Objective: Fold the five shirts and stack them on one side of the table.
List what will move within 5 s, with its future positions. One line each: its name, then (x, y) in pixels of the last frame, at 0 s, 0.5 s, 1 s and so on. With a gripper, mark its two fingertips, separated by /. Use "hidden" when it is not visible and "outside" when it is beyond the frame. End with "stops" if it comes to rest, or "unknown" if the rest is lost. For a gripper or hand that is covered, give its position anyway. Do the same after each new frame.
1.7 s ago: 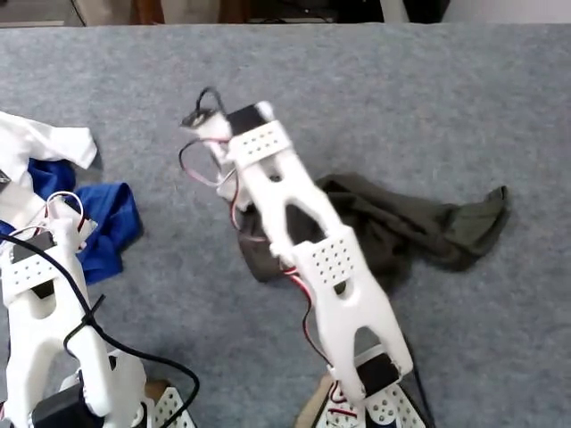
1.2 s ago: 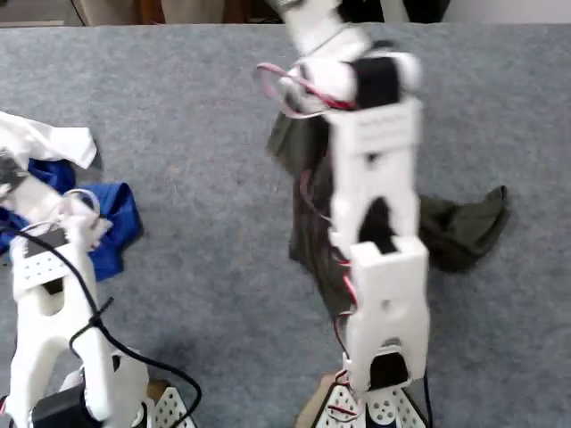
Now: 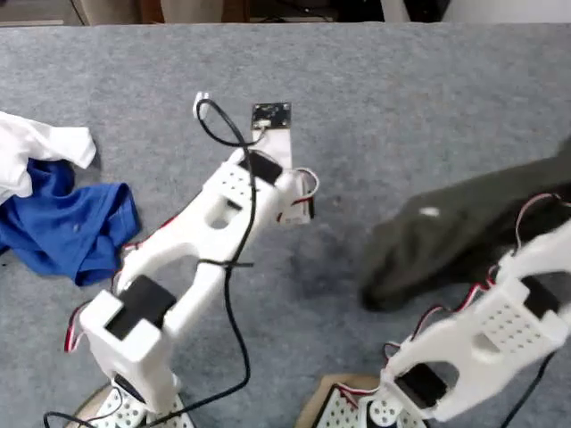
dark olive T-shirt: (477, 232) (483, 237) (489, 242) (492, 243) (488, 238) (433, 179) (398, 165) (372, 208) (350, 251) (339, 257) (332, 260)
left gripper: (277, 217)/(305, 215) (303, 228)/(330, 227) (353, 256)/(377, 257) (407, 280)/(416, 282) (390, 232)/(395, 235) (318, 134)/(323, 134) (224, 92)/(231, 97) (209, 192)/(215, 197) (218, 268)/(223, 272) (232, 230)/(253, 228) (249, 213)/(280, 209)
right gripper: outside outside outside outside outside outside outside outside (466, 171)/(472, 173) (466, 221)/(472, 221) (466, 251)/(472, 251)

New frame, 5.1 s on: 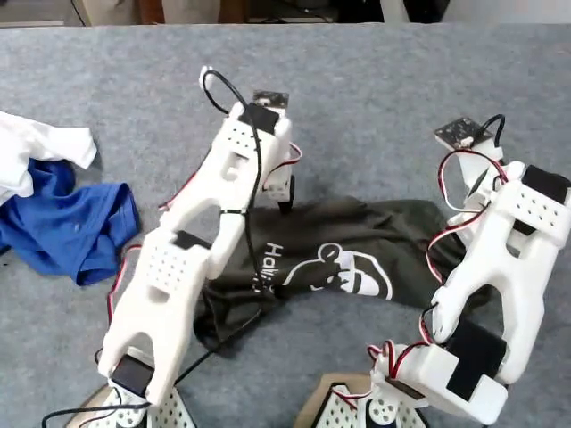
dark olive T-shirt: (332, 260) (330, 259) (323, 253) (329, 265) (328, 266) (327, 266) (327, 266) (327, 265) (324, 262) (324, 245) (333, 231)
left gripper: (252, 216)/(285, 212) (259, 204)/(265, 204) (256, 177)/(262, 178) (237, 244)/(251, 244) (218, 239)/(247, 235) (205, 219)/(229, 215) (203, 216)/(221, 214) (209, 223)/(232, 218) (215, 212)/(223, 210) (210, 156)/(221, 149) (226, 120)/(245, 107)
right gripper: (466, 251)/(472, 251) (466, 251)/(472, 251) (466, 251)/(472, 251) (466, 251)/(472, 251) (466, 251)/(472, 251) (466, 251)/(472, 251) (465, 252)/(472, 252) (465, 253)/(471, 253) (465, 253)/(471, 253) (474, 225)/(481, 226) (485, 192)/(491, 194)

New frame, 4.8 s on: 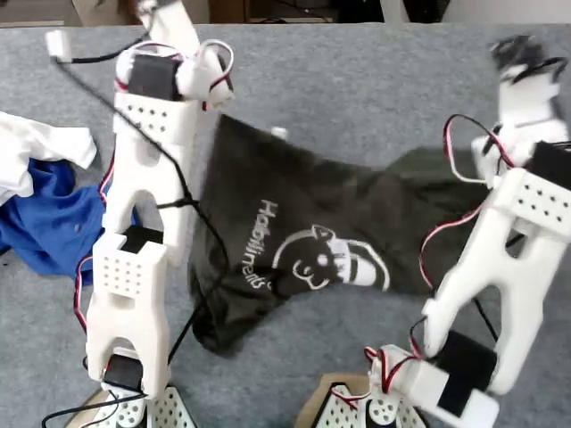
dark olive T-shirt: (332, 228) (336, 235) (339, 242) (341, 245) (343, 245) (344, 247) (346, 248) (348, 232) (350, 212) (352, 191) (360, 200)
left gripper: (212, 112)/(231, 99) (245, 132)/(267, 119) (278, 151)/(302, 139) (295, 165)/(320, 153) (300, 175)/(325, 163) (302, 178)/(319, 172) (305, 181)/(313, 180) (244, 159)/(252, 159) (168, 129)/(177, 131) (92, 100)/(102, 102) (58, 112)/(71, 109)
right gripper: (489, 183)/(495, 185) (479, 206)/(485, 208) (469, 230)/(475, 231) (465, 240)/(471, 241) (464, 241)/(470, 243) (466, 242)/(472, 243) (467, 242)/(473, 244) (493, 218)/(499, 220) (524, 188)/(531, 190) (556, 158)/(563, 159) outside

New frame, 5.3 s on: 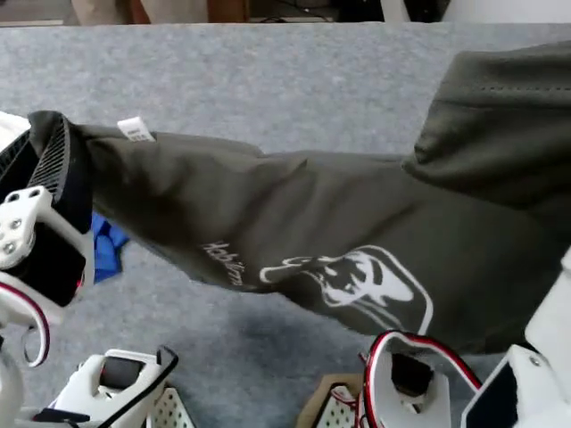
dark olive T-shirt: (366, 210) (344, 245) (321, 210) (309, 178) (307, 148) (305, 153) (304, 178) (303, 203) (301, 211) (299, 218) (298, 222)
left gripper: (44, 125)/(59, 119) (65, 173)/(79, 169) (133, 99)/(143, 101) (168, 53)/(176, 56) (164, 24)/(171, 28) (160, 44)/(167, 46) (161, 104)/(168, 106) (162, 165)/(170, 165) (163, 194)/(170, 194) (163, 223)/(170, 223) (160, 238)/(168, 238)
right gripper: outside (557, 152)/(567, 148) (478, 85)/(486, 84) (437, 36)/(445, 35) (432, 6)/(439, 5) (433, 22)/(440, 20) (431, 66)/(437, 65) (428, 111)/(434, 109) (428, 171)/(434, 168) (428, 234)/(434, 232) (430, 268)/(436, 266)

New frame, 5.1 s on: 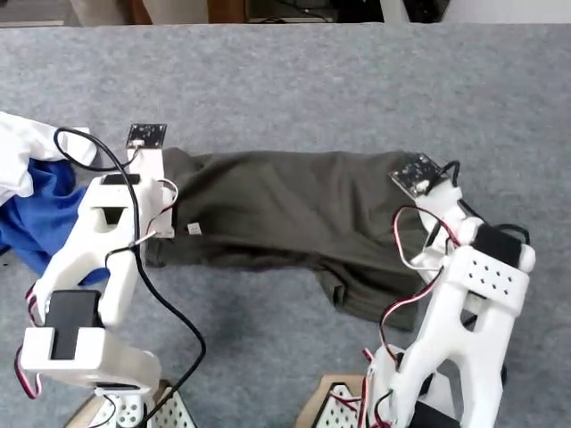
left gripper: (160, 240)/(167, 240) (164, 247)/(171, 247) (163, 251)/(171, 251) (143, 242)/(163, 235) (135, 206)/(161, 193) (146, 195)/(164, 186) (158, 195)/(168, 192) (149, 187)/(156, 185) stops
right gripper: (430, 274)/(436, 271) (431, 279)/(437, 277) (432, 286)/(438, 283) (435, 290)/(446, 281) (403, 273)/(418, 259) (385, 279)/(400, 266) (376, 292)/(391, 281) (379, 289)/(393, 277) (371, 274)/(385, 265) (373, 304)/(385, 297) (375, 302)/(386, 295)

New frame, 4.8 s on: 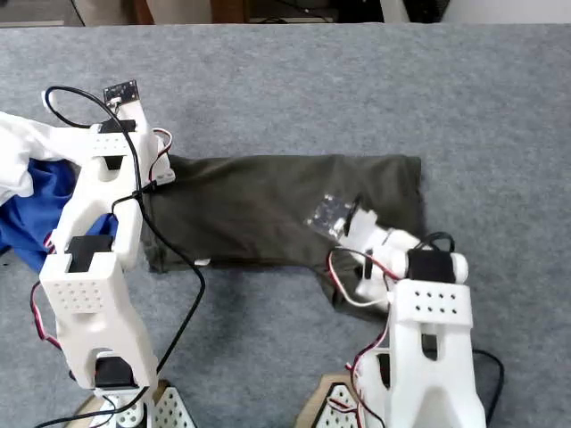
left gripper: (153, 190)/(160, 188) (153, 190)/(160, 188) (153, 190)/(160, 188) (153, 190)/(160, 188) (150, 184)/(159, 181) (140, 152)/(155, 145) (150, 163)/(159, 161) (150, 154)/(158, 152) (147, 151)/(161, 145) (161, 185)/(171, 183) (158, 235)/(168, 235)
right gripper: (377, 306)/(387, 299) (373, 297)/(384, 290) (371, 292)/(381, 285) (366, 298)/(377, 290) (363, 301)/(376, 292) (391, 228)/(406, 215) (391, 178)/(406, 170) (410, 168)/(420, 163) (426, 148)/(437, 141) (423, 175)/(434, 168) (407, 197)/(418, 190)

